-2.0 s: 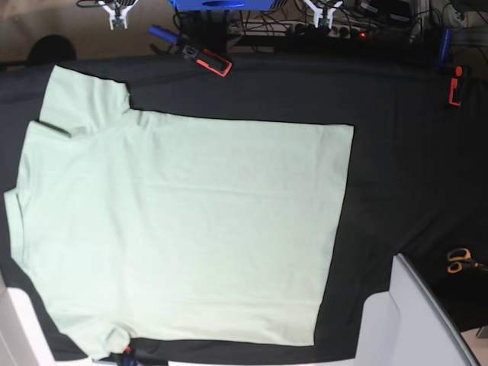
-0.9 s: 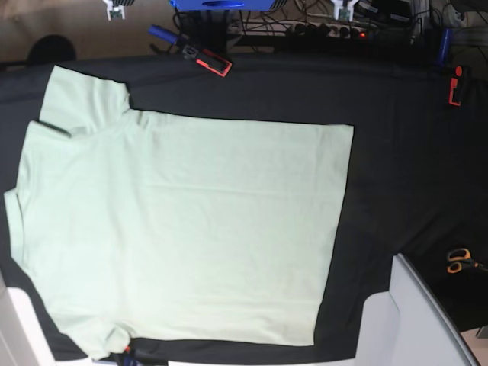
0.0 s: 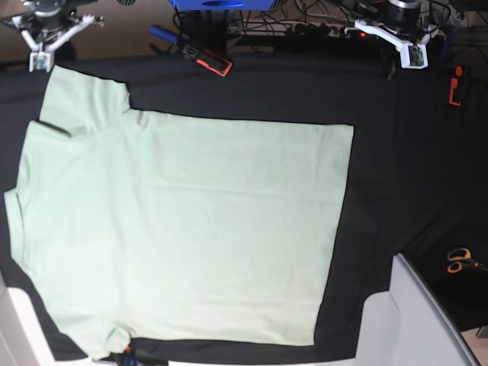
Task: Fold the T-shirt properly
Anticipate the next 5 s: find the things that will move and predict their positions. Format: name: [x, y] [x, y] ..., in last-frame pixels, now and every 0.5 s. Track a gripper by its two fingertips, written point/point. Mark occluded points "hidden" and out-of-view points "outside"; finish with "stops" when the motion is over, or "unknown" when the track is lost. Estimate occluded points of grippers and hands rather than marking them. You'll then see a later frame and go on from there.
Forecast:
robot's left gripper: [388, 69]/[387, 69] [401, 96]/[391, 96] [414, 104]/[408, 104] [422, 104]/[416, 104] [424, 103]/[411, 104] [396, 98]/[372, 102] [389, 114]/[368, 122] [370, 125]/[351, 134] [349, 132]/[328, 139] [343, 132]/[335, 136] [337, 131]/[336, 131]
robot's right gripper: [60, 45]/[60, 45] [67, 92]/[48, 89] [59, 86]/[39, 76] [59, 88]/[42, 78] [78, 88]/[64, 81] [76, 79]/[75, 79] stops

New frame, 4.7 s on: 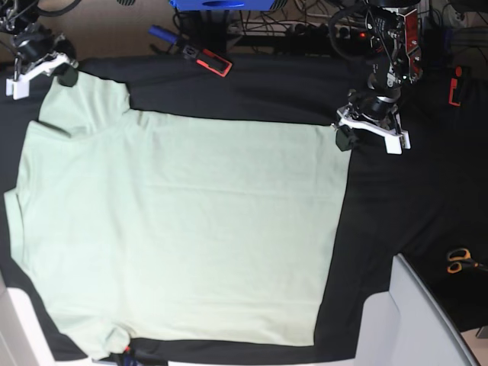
pale green T-shirt: [173, 219] [171, 216] [170, 213] [173, 204] [175, 202] [175, 207] [174, 215] [172, 224] [171, 230] [170, 231] [170, 233]
robot's left gripper: [343, 132]/[335, 136] [336, 128]/[335, 129] [335, 113]/[333, 113] [353, 112]/[351, 112] [357, 115]/[355, 115] [355, 125]/[354, 126] [349, 152]/[347, 153] [347, 158]/[345, 159] [338, 170]/[337, 170] [335, 173]/[334, 174] [337, 184]/[336, 184]
robot's right gripper: [76, 79]/[75, 79] [72, 74]/[71, 74] [61, 81]/[61, 81] [42, 73]/[41, 73] [41, 79]/[40, 79] [35, 114]/[34, 114] [44, 133]/[43, 133] [42, 154]/[41, 154] [46, 180]/[45, 180] [59, 196]/[58, 196] [55, 205]/[55, 205]

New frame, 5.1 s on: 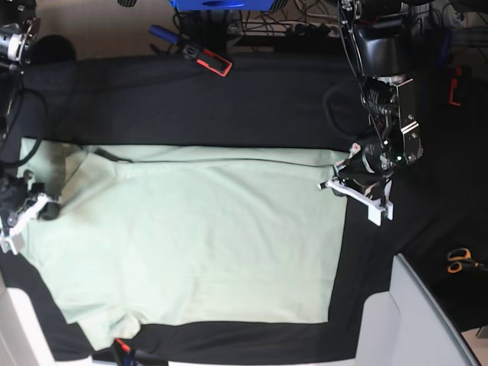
pale green T-shirt: [170, 234] [170, 236] [171, 239] [171, 240] [172, 240] [173, 242] [172, 243] stops
robot's left gripper: [335, 187]/[334, 187] [336, 201]/[335, 201] [333, 200]/[331, 201] [334, 205]/[333, 205] [331, 206]/[330, 207] [332, 212]/[331, 213] [333, 213]/[331, 213] [335, 214]/[333, 214] [335, 218]/[334, 219] [335, 218]/[334, 219] [336, 223]/[335, 223]
robot's right gripper: [57, 211]/[56, 211] [56, 221]/[56, 221] [59, 232]/[58, 232] [67, 234]/[66, 234] [76, 242]/[75, 242] [76, 250]/[76, 250] [80, 257]/[79, 257] [85, 260]/[84, 260] [86, 263]/[85, 263] [84, 267]/[84, 267] [90, 270]/[89, 270]

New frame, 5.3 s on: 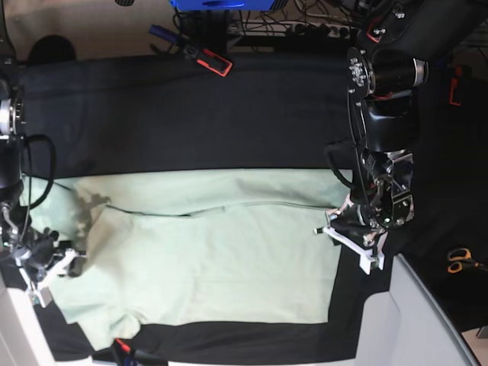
robot's left gripper: [347, 228]/[330, 232] [387, 221]/[365, 231] [355, 154]/[334, 166] [357, 150]/[343, 166] [348, 174]/[335, 191] [346, 176]/[333, 193] [333, 179]/[319, 194] [326, 181]/[326, 182] [326, 184]/[325, 185] [328, 183]/[327, 184] [334, 186]/[334, 187]
robot's right gripper: [83, 269]/[71, 268] [32, 261]/[7, 246] [32, 171]/[13, 149] [36, 163]/[16, 145] [45, 154]/[25, 137] [46, 154]/[25, 137] [49, 152]/[30, 134] [39, 181]/[27, 159] [32, 201]/[26, 176] [32, 202]/[30, 192] [34, 202]/[33, 201]

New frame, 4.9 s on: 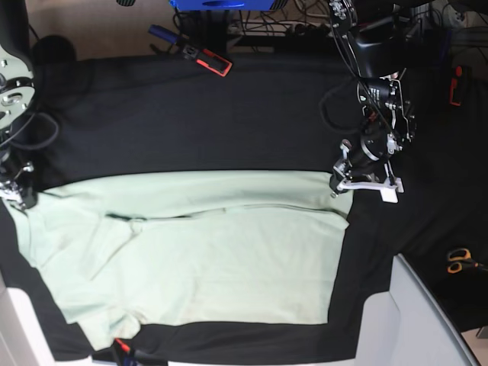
pale green T-shirt: [176, 249] [175, 246] [179, 230] [181, 212] [185, 185] [188, 170] [189, 165] stops
robot's left gripper: [334, 186]/[333, 187] [335, 176]/[334, 177] [342, 158]/[341, 159] [351, 133]/[350, 133] [368, 108]/[367, 109] [371, 91]/[370, 92] [370, 82]/[369, 83] [390, 69]/[380, 77] [429, 49]/[411, 70] [392, 85]/[392, 85] [361, 101]/[361, 101]
robot's right gripper: [34, 204]/[33, 203] [37, 186]/[37, 185] [37, 167]/[37, 166] [33, 148]/[32, 147] [37, 119]/[36, 119] [37, 100]/[36, 99] [37, 98]/[36, 97] [44, 102]/[32, 92] [32, 96]/[17, 87] [21, 89]/[20, 88] [21, 84]/[20, 84]

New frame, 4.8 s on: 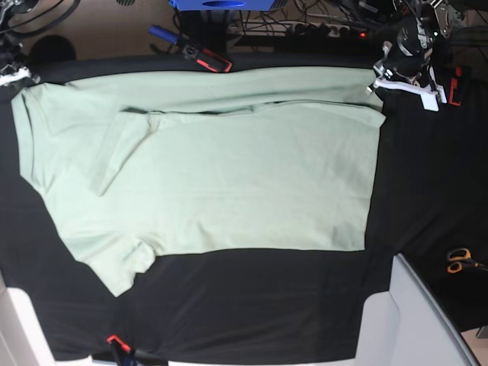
robot's left gripper: [377, 94]/[376, 94] [349, 106]/[349, 106] [351, 117]/[350, 117] [348, 135]/[348, 135] [375, 127]/[374, 127] [352, 119]/[352, 119] [355, 104]/[354, 105] [355, 105]/[355, 105] [377, 106]/[377, 106] [397, 99]/[397, 99] [398, 97]/[398, 97]
robot's right gripper: [21, 84]/[21, 84] [21, 85]/[20, 84] [16, 91]/[15, 91] [16, 90]/[16, 90] [38, 97]/[38, 97] [106, 95]/[106, 95] [122, 103]/[122, 103] [129, 111]/[128, 111] [136, 121]/[136, 121] [141, 135]/[141, 135] [147, 158]/[146, 158]

